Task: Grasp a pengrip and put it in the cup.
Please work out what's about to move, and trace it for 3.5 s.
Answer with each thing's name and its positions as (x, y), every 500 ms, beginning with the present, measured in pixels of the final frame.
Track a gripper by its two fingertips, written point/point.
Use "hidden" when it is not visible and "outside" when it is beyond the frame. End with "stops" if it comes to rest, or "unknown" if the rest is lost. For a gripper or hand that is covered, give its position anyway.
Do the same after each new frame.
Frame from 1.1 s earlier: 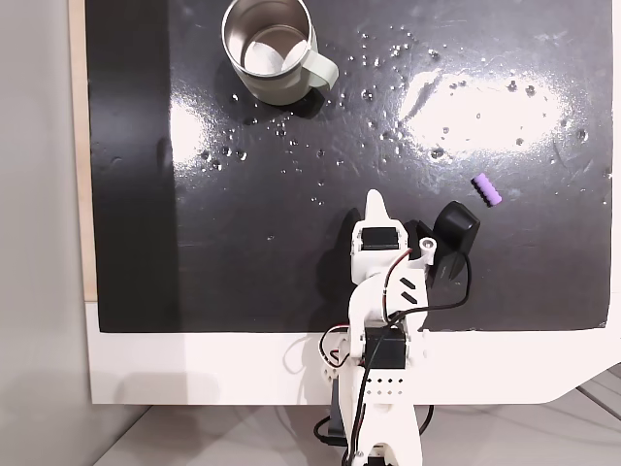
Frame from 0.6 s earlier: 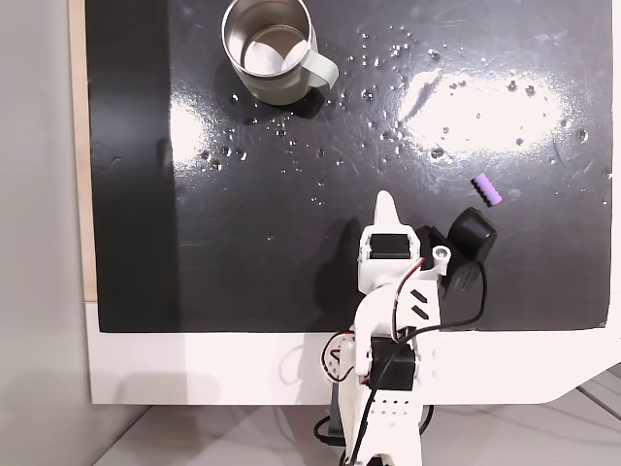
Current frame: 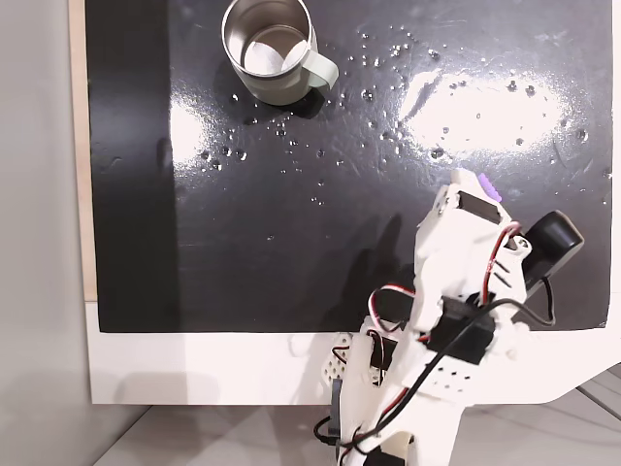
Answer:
purple pen grip: (487, 189) hidden (487, 189) hidden (476, 197) hidden (403, 77) hidden
gripper: (454, 186)/(459, 180) (466, 196)/(500, 164) (472, 207)/(504, 181) (468, 207)/(487, 192) (477, 203)/(478, 202) (468, 144)/(469, 143) (379, 71)/(379, 70) (295, 16)/(295, 15)

